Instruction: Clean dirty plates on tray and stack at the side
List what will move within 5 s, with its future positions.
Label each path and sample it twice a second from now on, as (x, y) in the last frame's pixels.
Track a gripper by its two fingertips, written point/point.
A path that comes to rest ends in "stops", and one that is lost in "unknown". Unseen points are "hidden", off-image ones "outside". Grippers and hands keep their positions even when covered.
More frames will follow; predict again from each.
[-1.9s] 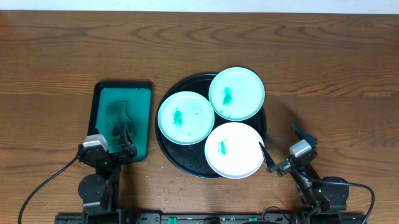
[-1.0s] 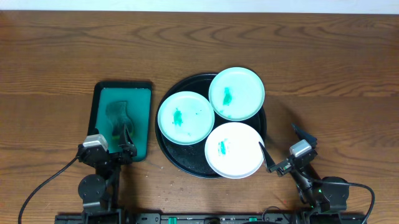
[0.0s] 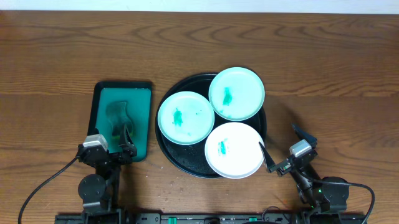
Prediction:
robot's left gripper: (100, 129)/(126, 125) (101, 129)/(127, 125) (108, 118)/(134, 116) (109, 116)/(134, 106) (111, 132)/(136, 121) stops
robot's right gripper: (260, 142)/(290, 125) (260, 142)/(290, 125) (260, 142)/(290, 125) (261, 141)/(292, 125) (254, 148)/(282, 126) (250, 153)/(272, 124) (240, 96)/(260, 92) (210, 117)/(236, 104) (196, 107)/(226, 100) (198, 123)/(219, 123) (200, 124)/(214, 126)

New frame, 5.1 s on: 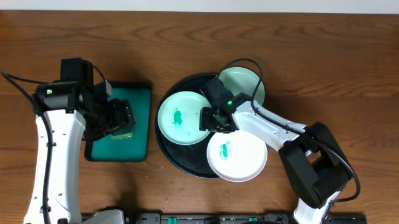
green and yellow sponge: (120, 119) (120, 119) (120, 119) (120, 119) (120, 120) (120, 121) (118, 109) (112, 85) (103, 72) (97, 63) (98, 64)
robot's left gripper: (111, 131)/(136, 120) (111, 131)/(136, 120) (109, 129)/(134, 118) (111, 119)/(128, 113) (112, 124)/(123, 119) (120, 124)/(123, 122) (119, 114)/(120, 113) (112, 83)/(113, 82) (102, 74)/(104, 73) stops
robot's right gripper: (201, 125)/(215, 127) (207, 120)/(212, 121) (212, 120)/(212, 120) (212, 121)/(212, 121) (212, 122)/(212, 122) stops

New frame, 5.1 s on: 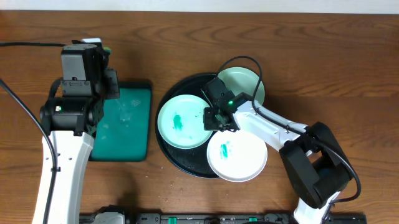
green and yellow sponge: (99, 65) (105, 83) (128, 118) (148, 119) (169, 121) (189, 122) (195, 124) (180, 126) (180, 125) (198, 123) (187, 120)
robot's left gripper: (99, 74)/(100, 74) (105, 87)/(107, 87) (129, 118)/(131, 118) (151, 120)/(152, 120) (173, 121)/(175, 121) (196, 122)/(197, 122) (200, 126)/(201, 125) (169, 130)/(170, 129) (185, 124)/(186, 124) (204, 125)/(205, 125) (206, 123)/(207, 123)

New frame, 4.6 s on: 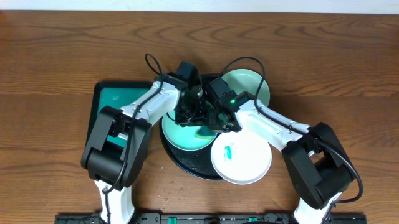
mint green plate: (190, 124) (190, 124) (190, 124) (190, 124) (190, 124) (190, 124) (189, 121) (191, 121) (197, 123) (203, 104) (213, 91)
green and yellow sponge: (202, 123) (183, 120) (164, 117) (143, 118) (122, 122) stops
robot's left gripper: (207, 125)/(208, 124) (202, 124)/(203, 124) (181, 116)/(182, 115) (126, 114)/(128, 114) (120, 122)/(121, 121) (113, 124)/(133, 114) (108, 119)/(134, 107) (108, 124)/(134, 111) stops
robot's right gripper: (217, 126)/(217, 126) (217, 126)/(217, 126) (217, 126)/(217, 126) (217, 126)/(217, 126) (217, 126)/(217, 126) (217, 126)/(217, 126) (216, 125)/(216, 125) (220, 117)/(220, 117) (228, 131)/(228, 131) (229, 96)/(229, 96) (244, 91)/(244, 91)

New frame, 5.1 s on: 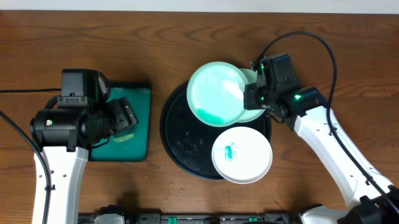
mint green plate: (218, 94) (224, 147) (183, 142) (196, 110) (205, 101) (208, 91) (210, 89) (207, 94) (210, 94) (261, 79) (311, 65)
robot's right gripper: (249, 94)/(249, 94) (252, 141)/(252, 141) (213, 134)/(213, 134) (227, 102)/(227, 102) (233, 86)/(233, 86) (222, 74)/(222, 74) (212, 80)/(212, 80) (210, 80)/(210, 80) (205, 93)/(205, 93) (236, 83)/(236, 83) (342, 80)/(342, 80)

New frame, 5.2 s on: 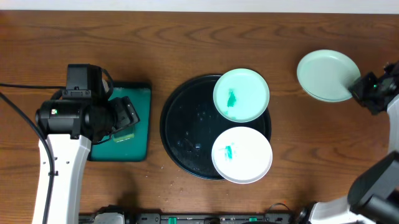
mint green plate: (329, 76) (322, 95) stops
white plate: (242, 155) (242, 155) (242, 155) (241, 154) (240, 152) (239, 151) (223, 150) (214, 144) (206, 140) stops
robot's left gripper: (109, 127)/(135, 114) (109, 127)/(135, 114) (109, 127)/(135, 114) (109, 127)/(135, 114) (109, 128)/(135, 115) (109, 128)/(135, 115) (110, 126)/(135, 113) (111, 124)/(133, 114) (118, 122)/(138, 114) (105, 119)/(118, 112) (117, 127)/(128, 121)
robot's right gripper: (355, 93)/(355, 93) (345, 104)/(350, 110) (332, 82)/(354, 103) (273, 128)/(300, 141) (261, 155)/(279, 163) (265, 164)/(265, 164) (248, 146)/(248, 146) (234, 145)/(234, 145) (231, 146)/(231, 146) stops

